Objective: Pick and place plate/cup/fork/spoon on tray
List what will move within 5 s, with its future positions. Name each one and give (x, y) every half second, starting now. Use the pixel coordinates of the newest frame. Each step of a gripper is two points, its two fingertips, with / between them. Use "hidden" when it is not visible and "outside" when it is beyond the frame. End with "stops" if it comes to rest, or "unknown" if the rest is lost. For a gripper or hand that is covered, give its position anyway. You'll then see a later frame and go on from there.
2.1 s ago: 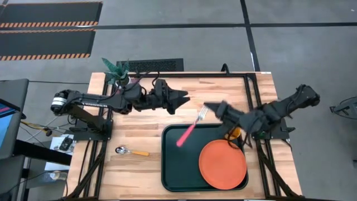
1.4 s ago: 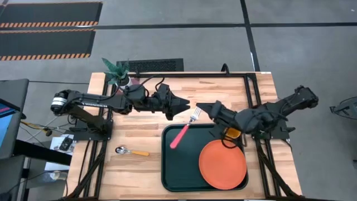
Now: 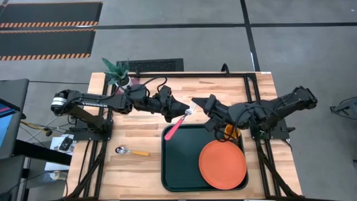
fork with pink handle: (180, 121) (180, 121) (182, 121) (182, 116) (190, 106) (197, 109) (196, 109) (206, 104) (215, 100) (208, 119) (189, 152)
robot's left gripper: (189, 111)/(189, 107) (189, 111)/(189, 110) (190, 109)/(190, 109) (190, 103)/(190, 103) (191, 94)/(191, 94) (198, 97)/(198, 97) (197, 97)/(197, 97) (197, 97)/(197, 97) (197, 98)/(198, 100) (178, 83)/(179, 89) (171, 78)/(173, 83)
robot's right gripper: (194, 100)/(194, 100) (193, 99)/(193, 99) (192, 98)/(192, 97) (203, 92)/(204, 83) (210, 99)/(213, 88) (204, 98)/(206, 87) (196, 99)/(196, 88) (196, 91)/(196, 90) (210, 83)/(210, 83) (206, 106)/(206, 106) (187, 134)/(187, 134)

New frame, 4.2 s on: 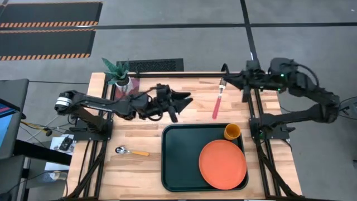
fork with pink handle: (219, 98) (200, 132) (187, 154) (185, 158) (186, 160) (186, 163) stops
robot's left gripper: (191, 94)/(193, 99) (173, 80)/(174, 86) (171, 79)/(173, 83) (173, 82)/(174, 87) (174, 84)/(174, 89) (174, 84)/(174, 89) (168, 97)/(170, 101) (143, 131)/(147, 136) (131, 146)/(134, 152) (128, 148)/(131, 154) (129, 148)/(130, 154)
robot's right gripper: (222, 80)/(222, 80) (197, 119)/(197, 119) (184, 138)/(184, 138) (182, 143)/(182, 143) (183, 143)/(184, 142) (185, 145)/(186, 143) (186, 145)/(187, 140) (191, 135)/(192, 130) (192, 142)/(192, 137) (192, 146)/(192, 141) (192, 146)/(192, 141)

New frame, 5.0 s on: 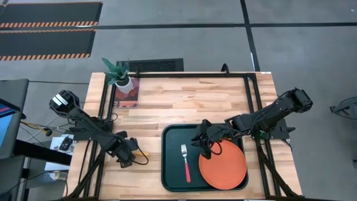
spoon with yellow handle: (132, 152) (137, 130) (141, 108) (156, 111) (174, 121) (192, 130) (192, 136) (192, 138) (192, 139) (191, 139) (191, 133)
robot's left gripper: (129, 148)/(130, 154) (137, 149)/(137, 149) (143, 109)/(143, 109) (158, 111)/(158, 111) (180, 120)/(180, 120) (193, 125)/(193, 125) (193, 131)/(193, 131) stops
robot's right gripper: (192, 146)/(192, 141) (191, 143)/(192, 138) (195, 125)/(195, 120) (202, 130)/(200, 126) (204, 117)/(202, 116) (199, 112)/(197, 112) (191, 115)/(189, 114) (191, 114)/(188, 113) (191, 117)/(187, 116) (188, 118)/(185, 118) (186, 117)/(186, 117)

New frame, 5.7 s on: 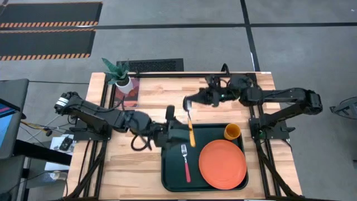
spoon with yellow handle: (190, 122) (184, 134) (179, 147) (174, 160) (176, 161) stops
robot's left gripper: (193, 128)/(191, 137) (178, 116)/(181, 127) (168, 114)/(169, 122) (168, 116)/(169, 125) (168, 116)/(169, 125) (168, 116)/(169, 125) (168, 113)/(170, 121) (165, 110)/(165, 118) (144, 104)/(143, 111) (132, 114)/(128, 119) (134, 114)/(132, 119)
robot's right gripper: (187, 101)/(187, 101) (192, 111)/(192, 111) (172, 136)/(172, 136) (172, 142)/(172, 142) (175, 144)/(175, 143) (176, 145)/(177, 143) (176, 129)/(179, 124) (234, 93)/(232, 87) (250, 101)/(247, 96) (231, 111)/(229, 107) (229, 110)/(227, 105)

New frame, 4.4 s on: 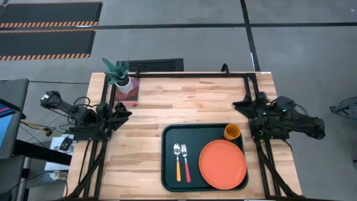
robot's left gripper: (133, 114)/(130, 119) (133, 114)/(131, 119) (136, 115)/(135, 120) (138, 117)/(137, 122) (139, 119)/(139, 124) stops
robot's right gripper: (235, 107)/(233, 102) (230, 110)/(227, 106) (227, 111)/(226, 106) (223, 116)/(222, 111) stops

